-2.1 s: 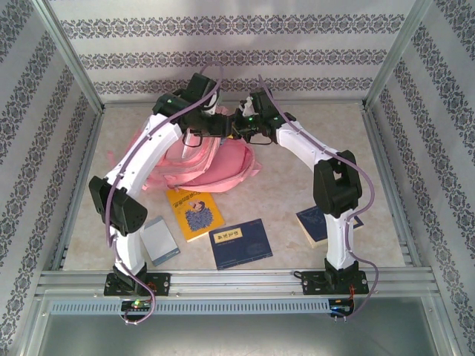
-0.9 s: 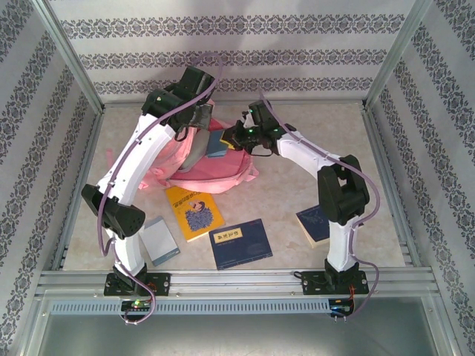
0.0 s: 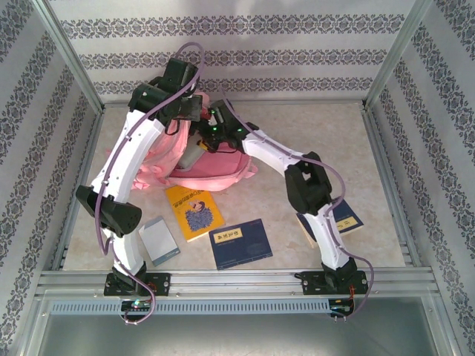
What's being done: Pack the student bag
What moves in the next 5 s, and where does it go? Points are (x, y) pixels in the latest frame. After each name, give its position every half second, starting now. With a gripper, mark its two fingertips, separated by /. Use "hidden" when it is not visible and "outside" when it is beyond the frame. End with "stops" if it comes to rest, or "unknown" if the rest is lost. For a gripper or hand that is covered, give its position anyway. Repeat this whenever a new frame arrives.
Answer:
small white and grey notebook: (159, 241) (159, 241) (159, 241) (159, 241) (159, 241) (165, 239) (171, 236) (174, 231) (176, 227) (176, 227) (180, 234)
thin navy book with yellow label: (240, 244) (240, 244) (240, 244) (245, 240) (260, 228) (270, 220) stops
robot's left gripper: (188, 108)/(189, 108) (205, 109)/(205, 109) (183, 129)/(202, 126) (139, 215)/(159, 203) (138, 244)/(156, 230) (155, 256)/(167, 242) (169, 253)/(179, 236) (174, 220)/(193, 209) (152, 207)/(172, 199) (160, 204)/(179, 197) (162, 219)/(180, 210)
robot's right gripper: (184, 129)/(198, 142) (226, 155)/(242, 158) (215, 221)/(221, 218) (218, 249)/(221, 246) (243, 223)/(247, 220) (235, 220)/(243, 216) (229, 224)/(236, 221) (228, 225)/(236, 221) (219, 237)/(226, 233) (211, 244)/(215, 242) (208, 241)/(216, 238)

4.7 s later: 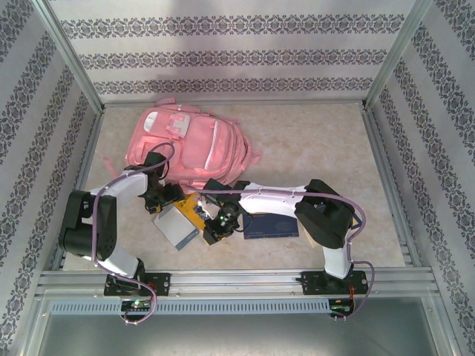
small white and grey notebook: (176, 227) (182, 238) (186, 243) (190, 244) (196, 245) (201, 243) stops
robot's left gripper: (162, 209)/(180, 201) (164, 228)/(180, 217) (165, 235)/(179, 221) (170, 237)/(183, 225) (176, 239)/(189, 228) (179, 240)/(194, 229) (179, 240)/(194, 229) (183, 241)/(197, 231) stops
robot's right gripper: (209, 244)/(214, 242) (209, 240)/(220, 237) (214, 240)/(223, 242) (208, 242)/(218, 245) (210, 235)/(221, 240) (220, 218)/(232, 221) (220, 241)/(232, 241) (214, 241)/(227, 243) (214, 237)/(226, 241) stops

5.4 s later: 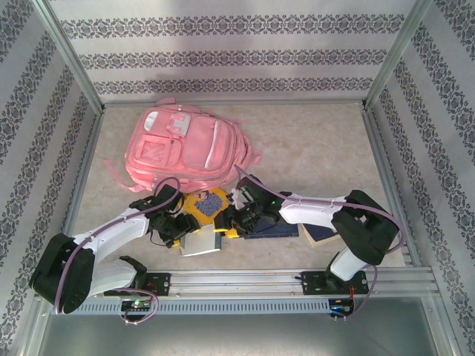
small white and grey notebook: (200, 240) (204, 239) (210, 236) (217, 217) (225, 186) (230, 168) (233, 162) (240, 159) (255, 163) (273, 175) (274, 173)
robot's left gripper: (183, 241)/(197, 231) (188, 238)/(202, 229) (189, 238)/(204, 227) (188, 229)/(205, 216) (209, 187)/(217, 175) (216, 164)/(216, 162) (218, 158)/(219, 156) (220, 157)/(221, 155) (206, 147)/(220, 137) (210, 145)/(222, 143) (216, 142)/(217, 142)
robot's right gripper: (213, 230)/(221, 235) (206, 230)/(214, 235) (211, 229)/(214, 231) (223, 203)/(225, 205) (231, 174)/(233, 176) (240, 160)/(244, 170) (244, 159)/(246, 167) (239, 160)/(239, 163) (266, 161)/(268, 163) (280, 177)/(283, 179) (279, 175)/(282, 177)

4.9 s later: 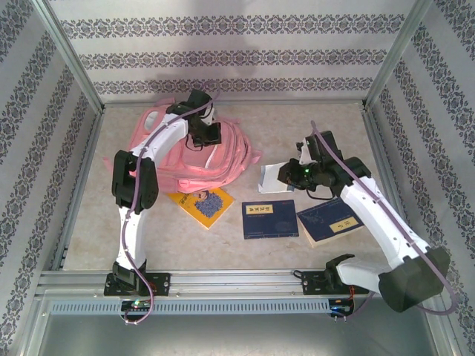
small white and grey notebook: (277, 178) (261, 152) (233, 128) (227, 128) (225, 129) (224, 130) (226, 137) hidden hidden hidden hidden
robot's left gripper: (218, 143)/(218, 143) (203, 123)/(203, 123) (195, 126)/(201, 124) (203, 132)/(219, 131) (204, 133)/(219, 135) (210, 133)/(210, 133) (197, 120)/(198, 120) (182, 114)/(182, 114) (186, 115)/(186, 115) (184, 113)/(185, 113) (189, 120)/(189, 120)
robot's right gripper: (280, 177)/(283, 179) (266, 151)/(269, 153) (234, 126)/(236, 128) (223, 126)/(224, 128) (221, 124)/(222, 127) (221, 125)/(222, 128) (235, 137)/(237, 139) (216, 137)/(218, 140) (191, 126)/(195, 132) (183, 121)/(196, 134) (222, 144)/(237, 149)

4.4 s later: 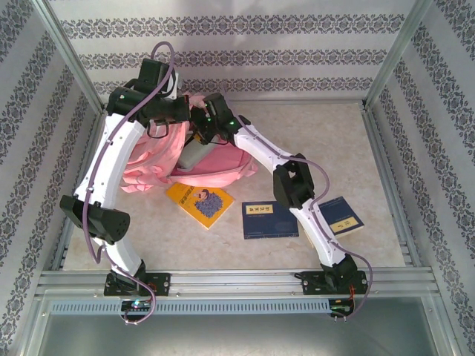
pink backpack: (187, 145) (182, 143) (178, 142) (172, 141) stops
yellow picture book: (200, 198) (200, 198) (200, 198) (200, 198) (198, 200) (194, 204) (192, 206) (190, 208) (190, 210) (197, 208) (208, 185)
robot's left gripper: (185, 113)/(185, 113) (187, 115)/(187, 115) (184, 114)/(184, 114) (181, 153)/(192, 148) (173, 211)/(182, 203) (176, 211)/(184, 203) (173, 217)/(181, 210) (173, 216)/(178, 212) (171, 220)/(176, 216) (179, 227)/(184, 223) (178, 205)/(191, 192)
robot's right gripper: (183, 120)/(194, 134) (206, 135)/(222, 142) (236, 183)/(252, 183) (218, 181)/(231, 182) (208, 183)/(221, 185) (204, 205)/(216, 205) (200, 205)/(212, 206) (202, 204)/(211, 208) (202, 205)/(207, 210) (199, 218)/(201, 219) (212, 197)/(215, 198)

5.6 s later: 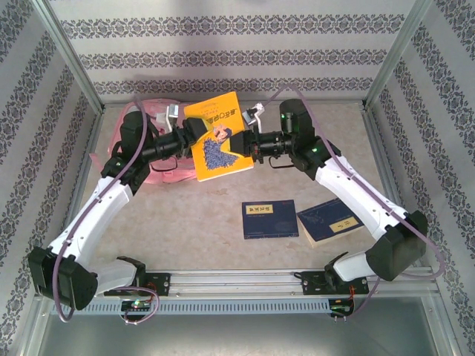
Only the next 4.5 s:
pink backpack: (169, 140) (169, 140) (169, 140) (169, 140) (169, 140) (169, 140) (169, 140) (169, 140) (171, 141) (180, 150)
yellow picture book: (218, 136) (232, 127) (226, 115) (226, 105) (227, 101) (262, 136) (267, 163) (264, 169) (263, 164) (264, 153)
robot's left gripper: (208, 139)/(212, 128) (219, 122)/(219, 120) (205, 106)/(205, 104) (210, 100)/(210, 98) (212, 101)/(212, 99) (202, 115)/(216, 104) (190, 128)/(205, 122) (191, 131)/(204, 127) (202, 134)/(202, 134) (198, 128)/(199, 128)
robot's right gripper: (221, 150)/(222, 152) (235, 141)/(236, 143) (254, 125)/(258, 139) (234, 111)/(236, 125) (238, 110)/(239, 113) (278, 133)/(279, 136) (276, 165)/(278, 167) (275, 168)/(277, 170) (273, 162)/(276, 164) (273, 152)/(275, 154)

